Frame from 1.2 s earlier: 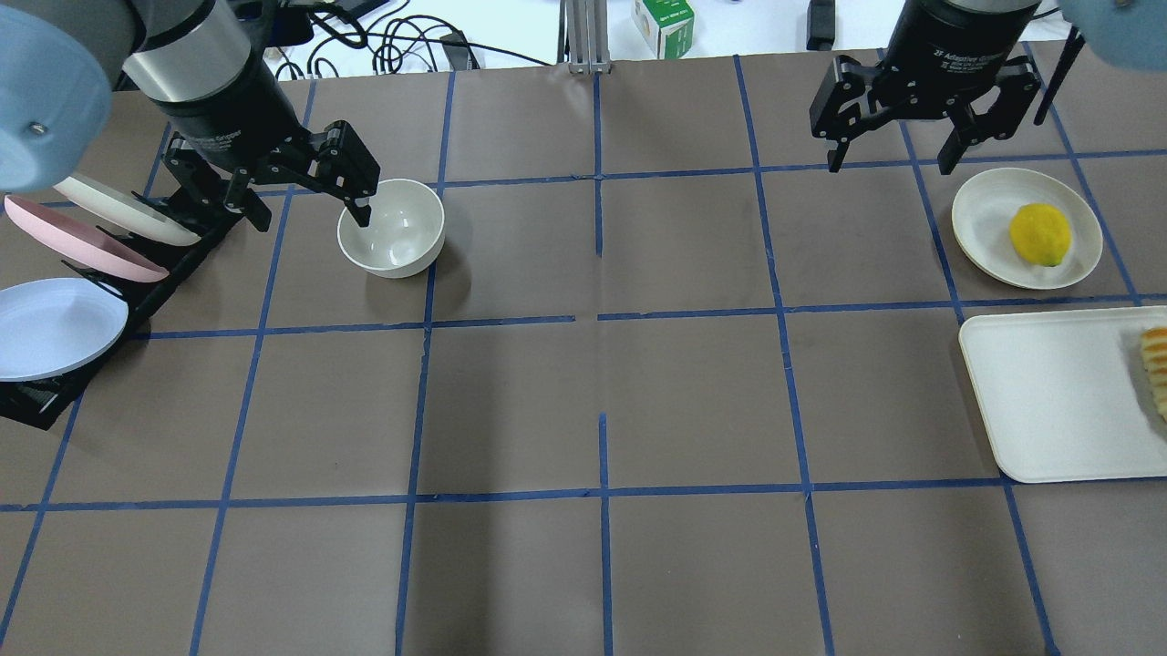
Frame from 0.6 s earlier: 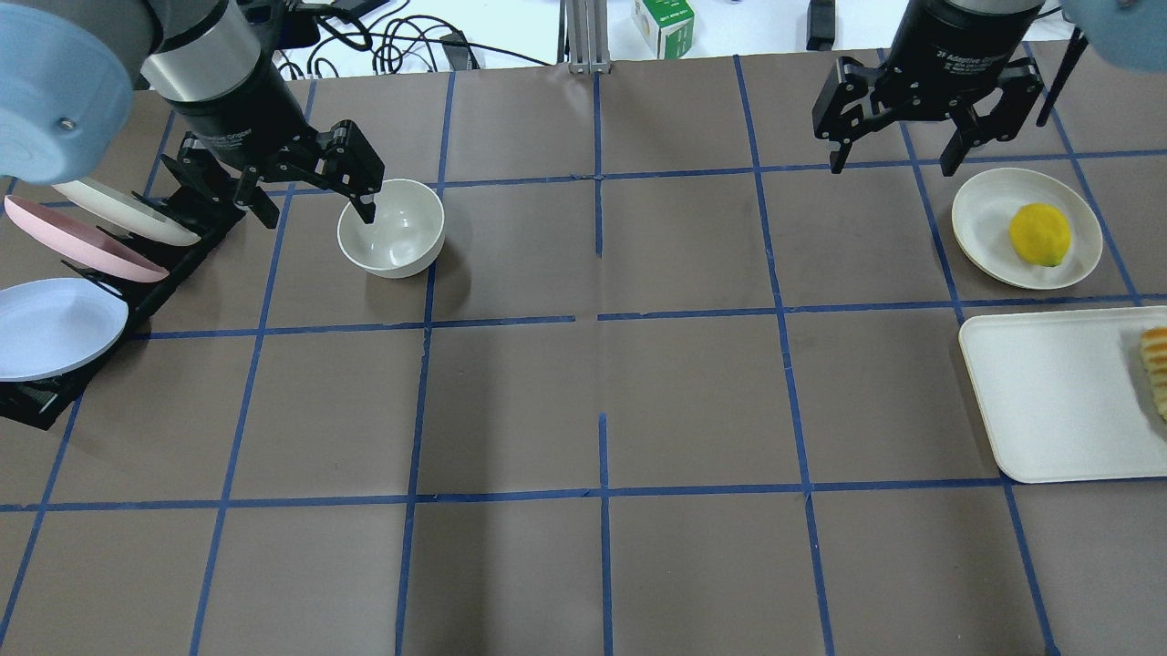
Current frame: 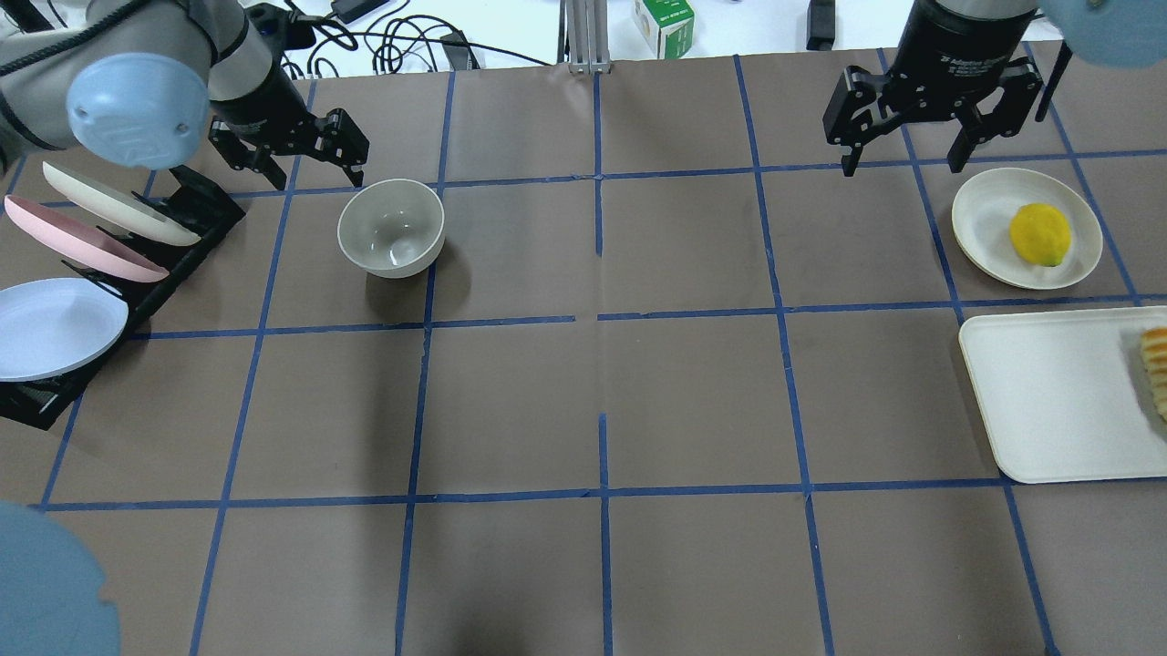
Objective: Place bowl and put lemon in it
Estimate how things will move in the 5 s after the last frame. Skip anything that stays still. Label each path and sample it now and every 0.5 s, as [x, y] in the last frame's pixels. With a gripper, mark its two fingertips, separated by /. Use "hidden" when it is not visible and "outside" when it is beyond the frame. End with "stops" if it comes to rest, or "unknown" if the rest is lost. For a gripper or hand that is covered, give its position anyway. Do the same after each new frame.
white bowl: [390, 228] [390, 228] [390, 228] [390, 228] [396, 223] [401, 218] [469, 206] [550, 252] [589, 285] stops
yellow lemon: [1041, 233] [1041, 233] [1041, 233] [1041, 233] [1041, 233] [1041, 233] [1063, 221] [973, 183] [860, 164] [767, 179] [707, 204]
robot's left gripper: [287, 184]/[358, 180] [317, 210]/[376, 209] [333, 228]/[380, 225] [347, 237]/[364, 236] [358, 235]/[358, 235] [360, 227]/[360, 227] [427, 220]/[427, 220] [537, 266]/[537, 266] [540, 299]/[540, 299] [528, 292]/[548, 289] [445, 237]/[512, 227]
robot's right gripper: [850, 169]/[948, 166] [959, 160]/[1045, 155] [1028, 185]/[1100, 174] [1037, 214]/[1100, 201] [1023, 231]/[1083, 219] [1017, 239]/[1069, 231] [1038, 221]/[1082, 214] [981, 178]/[1030, 171] [819, 167]/[871, 167] [724, 183]/[775, 189] [662, 207]/[713, 215]

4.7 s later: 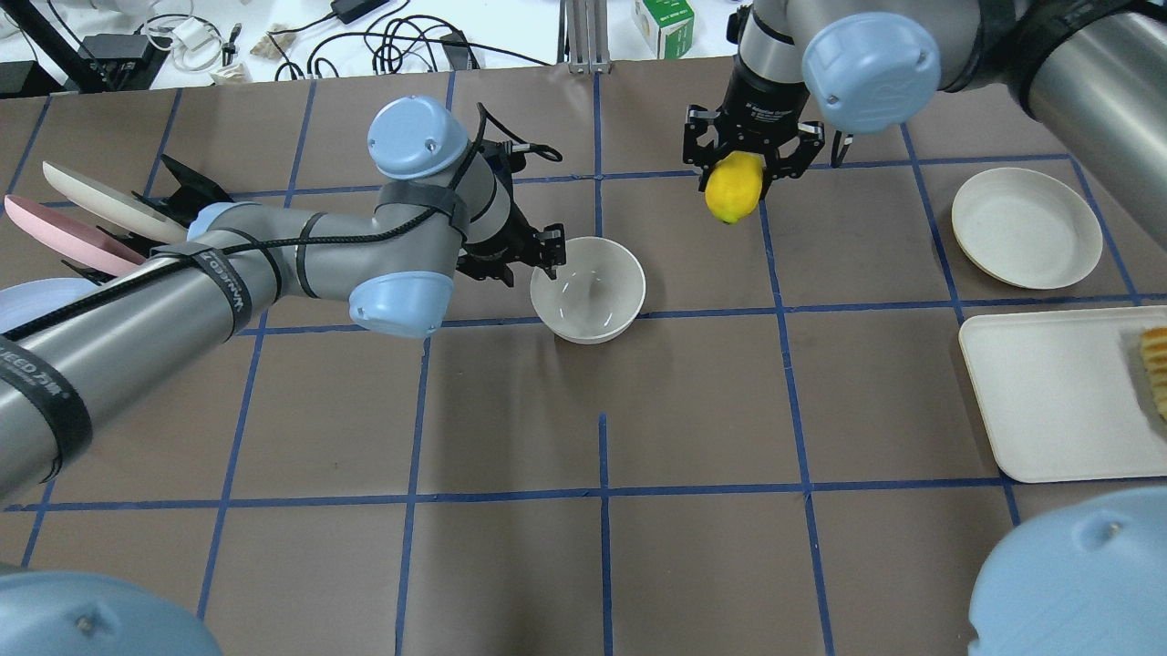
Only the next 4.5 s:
yellow lemon: [733, 188] [686, 217] [639, 246] [592, 275] [590, 295] stops
robot's left gripper: [507, 269]/[543, 262] [384, 222]/[458, 220] [300, 213]/[388, 216] [305, 217]/[391, 213] stops
robot's right gripper: [689, 195]/[740, 203] [637, 218]/[687, 225] [581, 250]/[629, 254] [569, 274]/[614, 276] [570, 300]/[613, 303] [571, 309]/[620, 312] [574, 275]/[640, 278] [632, 227]/[704, 229] [753, 181]/[834, 190] [780, 178]/[867, 187]

